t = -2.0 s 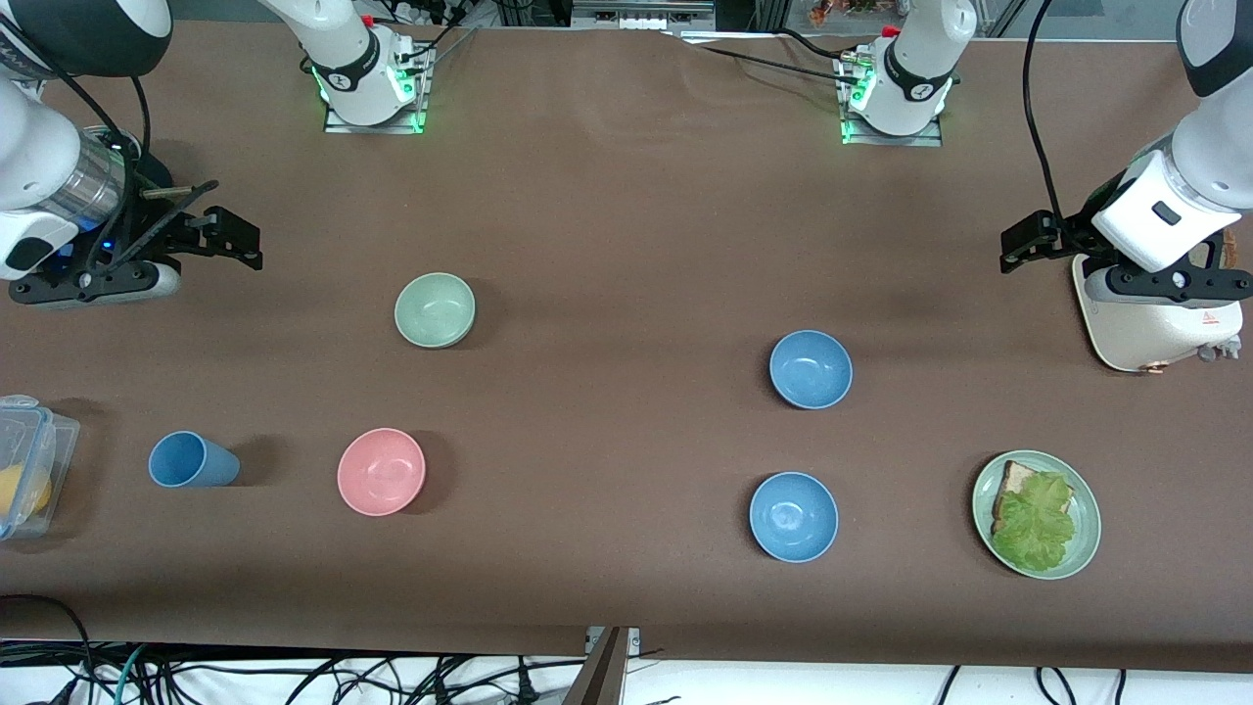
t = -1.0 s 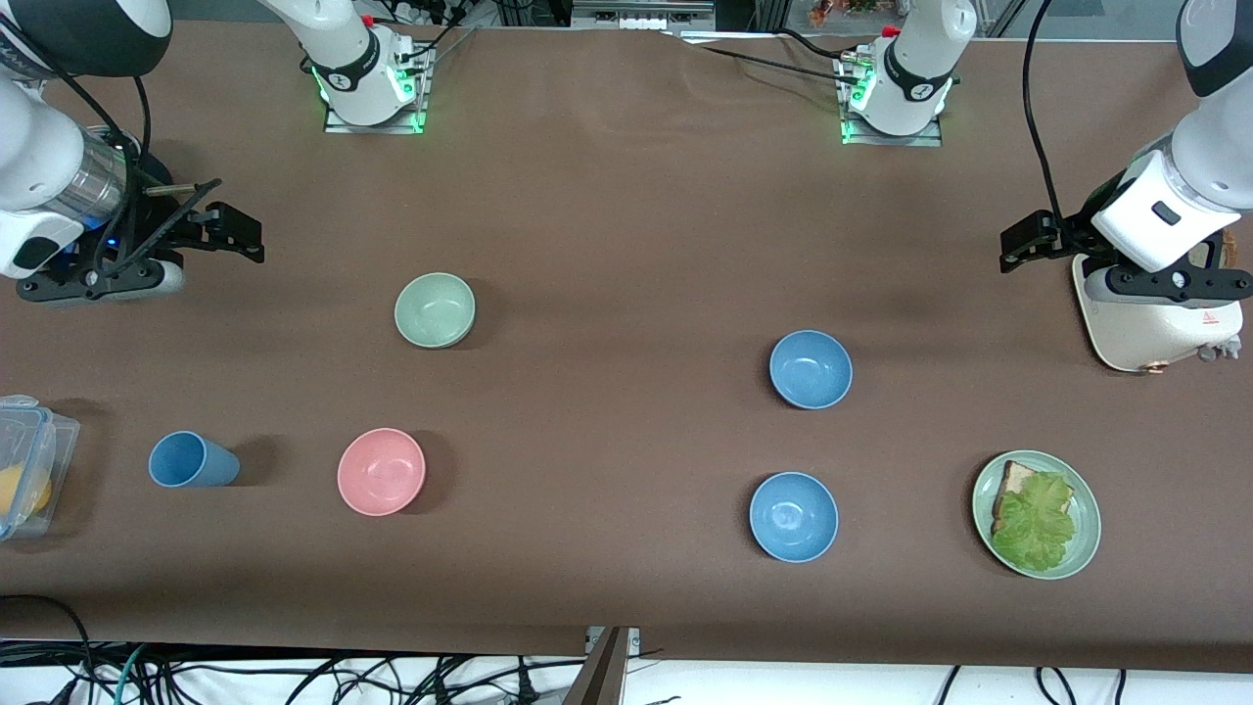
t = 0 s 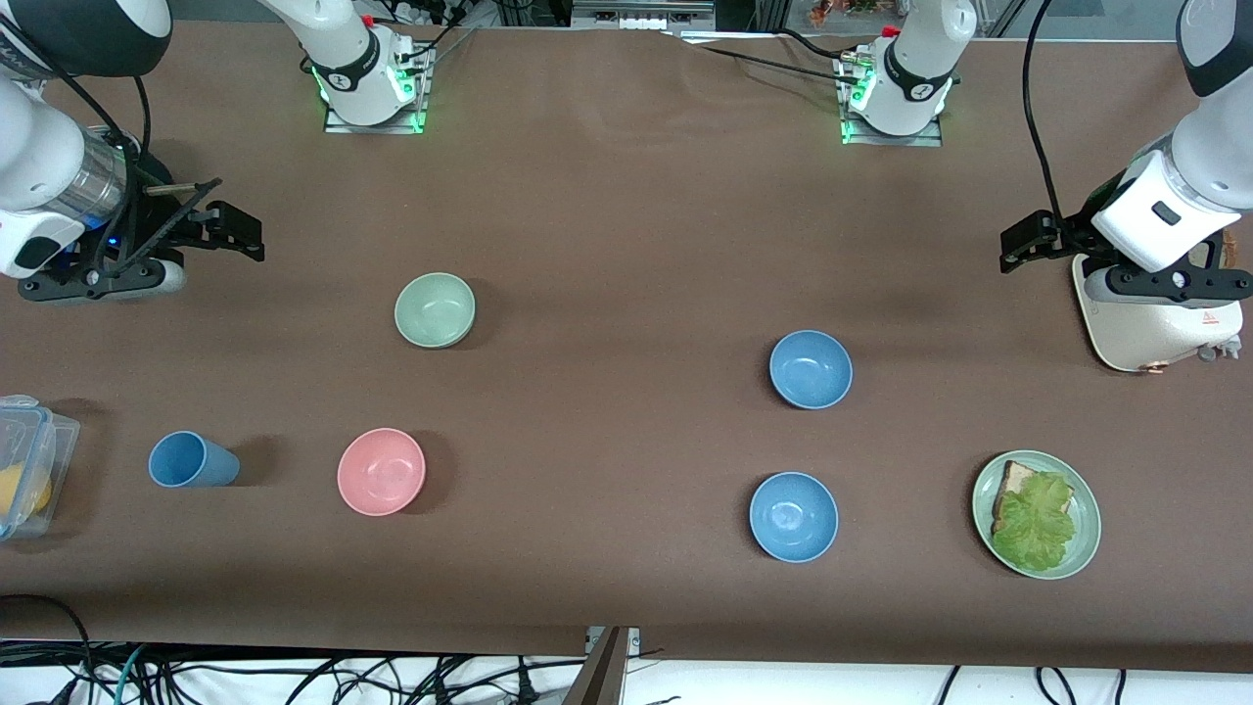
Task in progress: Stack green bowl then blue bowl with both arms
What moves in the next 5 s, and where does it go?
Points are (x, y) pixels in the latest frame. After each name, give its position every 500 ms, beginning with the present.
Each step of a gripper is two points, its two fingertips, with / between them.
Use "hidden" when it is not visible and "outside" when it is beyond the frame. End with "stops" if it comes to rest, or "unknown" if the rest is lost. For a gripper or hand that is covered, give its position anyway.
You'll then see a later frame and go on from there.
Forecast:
green bowl: (435, 309) (435, 309) (435, 309) (435, 309) (435, 309) (435, 309) (435, 309) (435, 310) (436, 311) (438, 318) (508, 326)
robot's right gripper: (185, 263)/(259, 254) (185, 263)/(258, 254) (185, 263)/(258, 254) (192, 259)/(264, 251) (249, 300)/(313, 293) (331, 320)/(385, 315) (352, 314)/(402, 312) (367, 317)/(414, 315) (396, 318)/(416, 318) (403, 320)/(406, 320) (438, 342)/(441, 342)

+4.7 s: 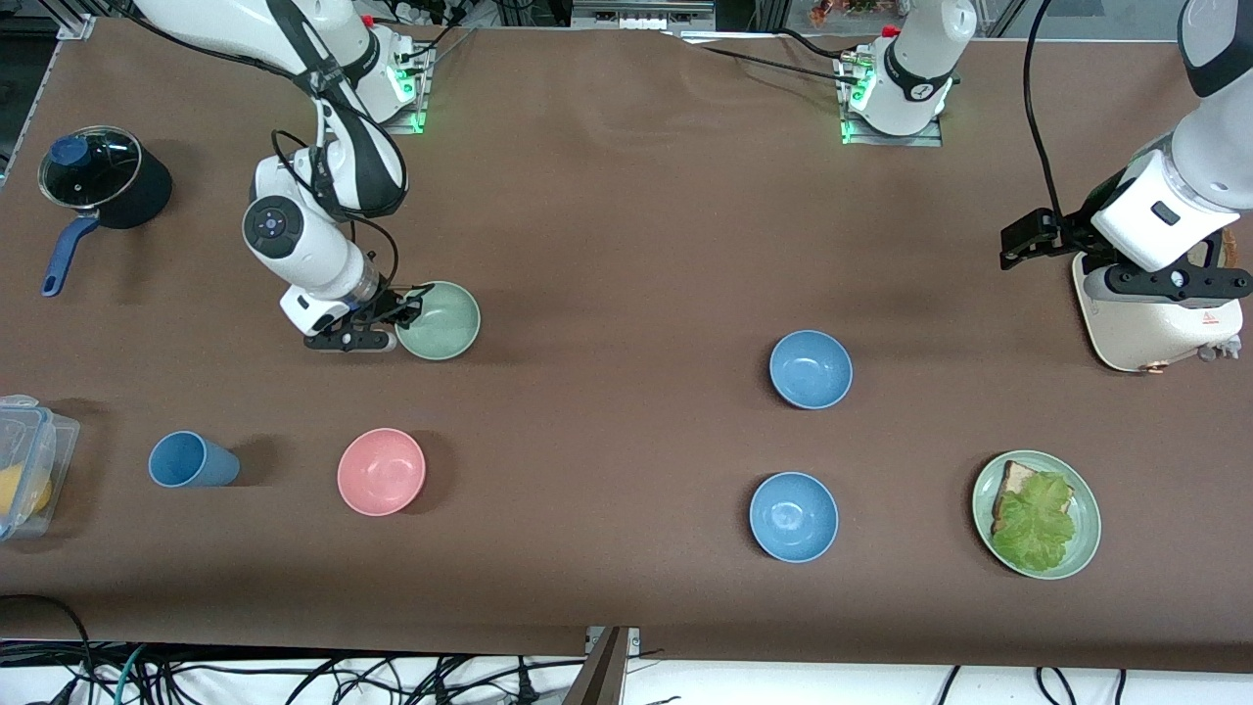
green bowl: (439, 321) (541, 329) (644, 337) stops
blue bowl: (811, 368) (811, 368) (811, 368) (811, 368) (811, 368) (811, 368) (811, 368) (811, 368) (809, 368) (807, 365) (780, 349)
robot's left gripper: (1005, 262)/(1080, 265) (1005, 262)/(1081, 265) (1006, 261)/(1081, 265) (1006, 261)/(1081, 265) (1006, 261)/(1081, 265) (999, 268)/(1074, 271) (931, 314)/(995, 320) (843, 369)/(897, 378) (805, 367)/(852, 377) (827, 373)/(840, 376) (847, 363)/(850, 364)
robot's right gripper: (401, 324)/(405, 324) (491, 346)/(494, 346) (606, 335)/(609, 335) (601, 339)/(623, 343) (538, 359)/(591, 371) (384, 342)/(448, 349) (221, 274)/(294, 272) (154, 259)/(227, 253) (126, 257)/(202, 251) (111, 258)/(186, 255) (142, 257)/(217, 249)

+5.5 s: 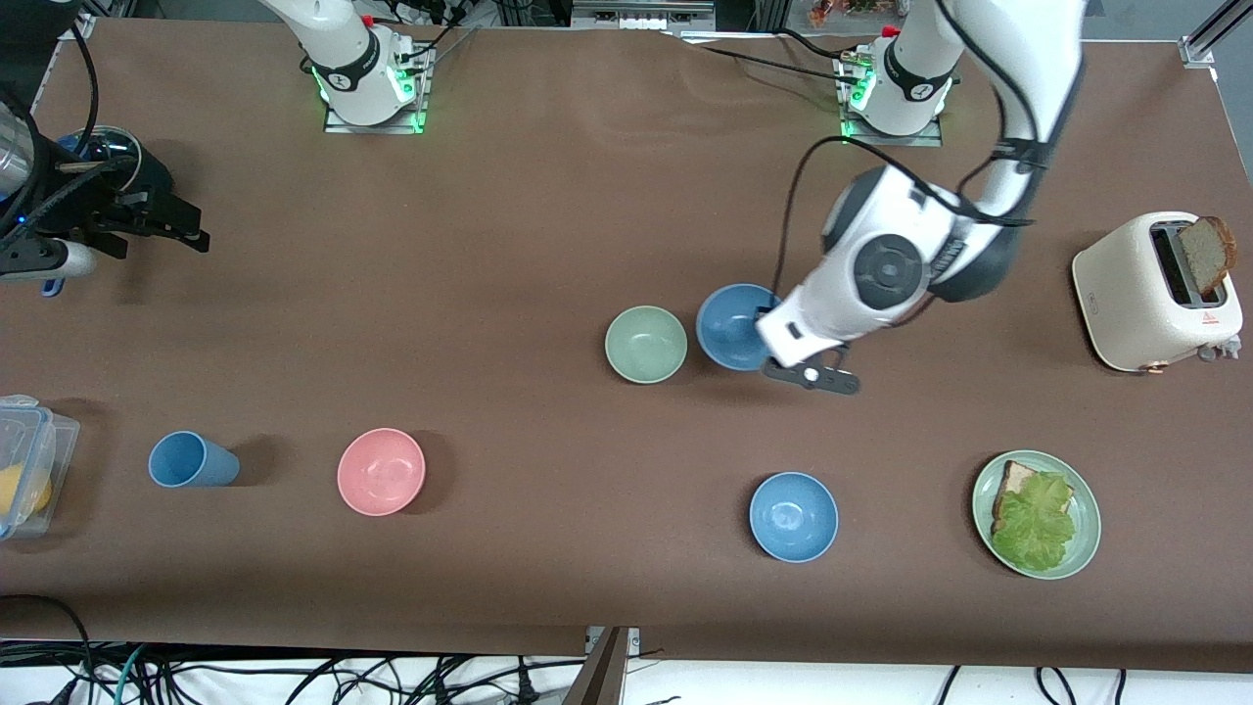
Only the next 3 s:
blue bowl: (738, 327) (650, 329) (644, 340) stops
robot's left gripper: (778, 336)/(781, 337) (686, 332)/(689, 332) (680, 343)/(684, 343) (675, 341)/(716, 343) (821, 334)/(888, 328) (926, 286)/(999, 290) (983, 271)/(1058, 276)

